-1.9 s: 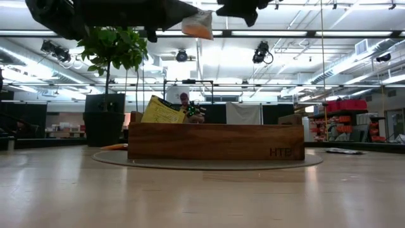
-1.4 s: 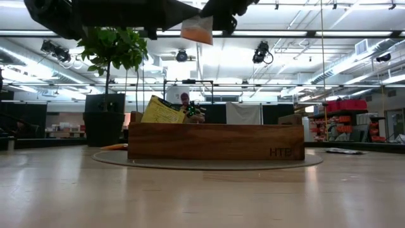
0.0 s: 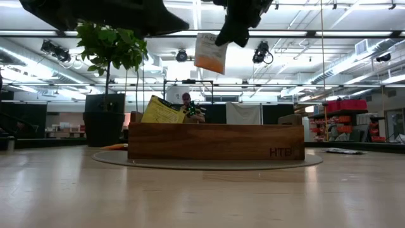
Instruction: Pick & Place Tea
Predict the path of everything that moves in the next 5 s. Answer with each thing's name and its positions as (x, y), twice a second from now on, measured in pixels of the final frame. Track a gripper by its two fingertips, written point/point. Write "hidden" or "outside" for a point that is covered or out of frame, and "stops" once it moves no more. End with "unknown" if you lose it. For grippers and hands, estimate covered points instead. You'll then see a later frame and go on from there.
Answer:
white and orange Tazo tea bag: (211, 54) (215, 87) (213, 99) (217, 119) (214, 125) (212, 129) stops
robot's left gripper: (185, 28)/(188, 26) (178, 30)/(182, 29) stops
robot's right gripper: (217, 45)/(217, 45) (219, 77)/(219, 77) (219, 91)/(219, 91) (224, 106)/(224, 106) (222, 105)/(223, 106) (220, 96)/(223, 100) (287, 89)/(290, 88) (326, 131)/(336, 129) (327, 134)/(340, 131) (339, 156)/(353, 154) (340, 154)/(346, 154)

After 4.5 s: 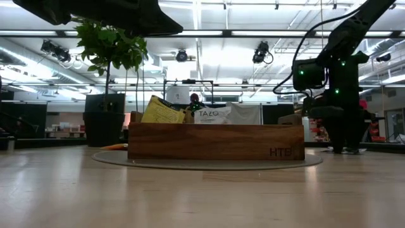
dark blue tea bag: (344, 151) (340, 150) (310, 129) (247, 68) (222, 33) (202, 13) (195, 14) (190, 11) (190, 10) (191, 15) (190, 17)
robot's left gripper: (179, 31)/(183, 29) (179, 31)/(183, 29) (179, 31)/(183, 29) (179, 28)/(185, 22) (181, 18)/(190, 1) (181, 16)/outside (182, 22)/(191, 6) (185, 20)/(191, 10) (188, 16)/(188, 16) (189, 23)/(189, 23) (177, 23)/(177, 22)
robot's right gripper: (339, 156)/(353, 154) (340, 154)/(346, 154) (308, 128)/(308, 128) (248, 70)/(248, 70) (214, 17)/(214, 17) (199, 17)/(199, 18) (194, 12)/(194, 12) (189, 8)/(189, 8) (188, 9)/(189, 9) (189, 9)/(193, 16) outside/(218, 7)

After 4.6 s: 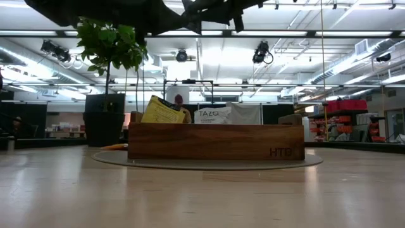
dark blue tea bag: (192, 16) (190, 17) (187, 18) (188, 9) (187, 2) (187, 3) (190, 10) (225, 40) (249, 87) (256, 95) (259, 105)
robot's left gripper: (188, 24)/(188, 24) (177, 21)/(177, 21) (178, 24)/(178, 24) (179, 15)/(179, 15) (180, 7)/(180, 7) (180, 7)/(180, 7) (179, 18)/(179, 16) (176, 31)/(177, 28) stops
robot's right gripper: (191, 7)/(196, 17) outside/(220, 7) outside/(213, 6) outside/(205, 4) outside/(197, 4) outside outside (230, 29)/(230, 29) (253, 74)/(253, 74) (263, 86)/(263, 86) (262, 86)/(262, 86)

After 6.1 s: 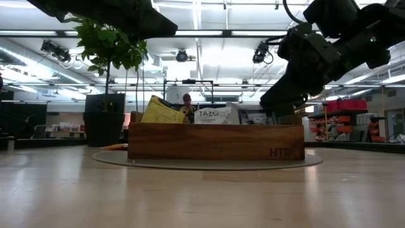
crumpled white and orange tea bag: hidden hidden hidden hidden hidden hidden (258, 93) (228, 60) (204, 45) (186, 35) (182, 33)
robot's left gripper: (176, 31)/(177, 28) (177, 29)/(178, 26) (176, 28)/(177, 24) (178, 32)/(179, 29) (179, 34)/(180, 30) (179, 34)/(180, 30) (181, 28)/(183, 24) (181, 34)/(183, 28) (183, 33)/(184, 27) (181, 39)/(186, 25) (183, 36)/(186, 25)
robot's right gripper: (260, 100)/(260, 104) (259, 88)/(264, 91) (269, 121)/(280, 125) (278, 146)/(291, 147) (281, 151)/(288, 151) (280, 142)/(281, 142) (266, 95)/(266, 95) (236, 63)/(236, 63) (205, 56)/(205, 56) (195, 40)/(195, 40) (192, 38)/(192, 38)

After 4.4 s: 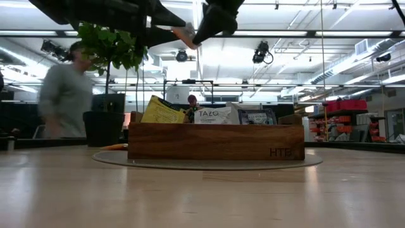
crumpled white and orange tea bag: (187, 35) (182, 33) (180, 39) (180, 28) (181, 19) (181, 17) (181, 19) (182, 21) hidden hidden hidden
robot's left gripper: (182, 37)/(186, 24) (183, 37)/(186, 24) (184, 31)/(185, 30) (184, 19)/(184, 19) (183, 6)/(183, 5) outside outside (183, 12)/(184, 11) (183, 18)/(183, 15) (181, 33)/(181, 33) (163, 88)/(166, 82)
robot's right gripper: (195, 42)/(195, 42) (192, 38)/(192, 38) (194, 40)/(194, 39) (205, 23)/(208, 24) outside/(192, 10) (191, 7)/(193, 12) (192, 10)/(193, 10) (203, 25)/(203, 25) (209, 30)/(209, 31) (209, 29)/(209, 32) (229, 44)/(228, 49)

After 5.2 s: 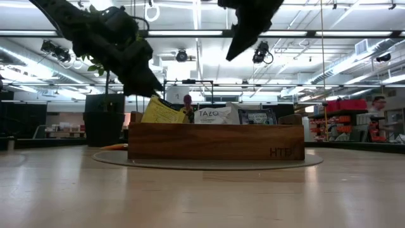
dark blue tea bag: (259, 129) (259, 129) (259, 129) (259, 129) (260, 129) (264, 129) stops
crumpled white and orange tea bag: hidden hidden hidden hidden hidden hidden hidden hidden hidden (176, 80) (178, 69)
round mat: (208, 158) (208, 158) (208, 158) (208, 158) (209, 159) (213, 159) stops
robot's left gripper: (161, 99)/(163, 91) (163, 133)/(166, 129) (162, 138)/(164, 132) (163, 138)/(163, 133) (163, 145)/(163, 142) (166, 149)/(166, 147) (165, 149)/(165, 149) (170, 132)/(170, 132) (172, 100)/(172, 100) (172, 81)/(172, 81) (175, 45)/(175, 45)
robot's right gripper: (230, 56)/(228, 60) (232, 65)/(229, 69) (228, 61)/(225, 66) (226, 60)/(223, 65) (224, 58)/(222, 63) (224, 58)/(222, 63) (223, 58)/(220, 63) (222, 58)/(220, 63) (216, 59)/(215, 63) (207, 55)/(208, 60) (194, 28)/(197, 42)

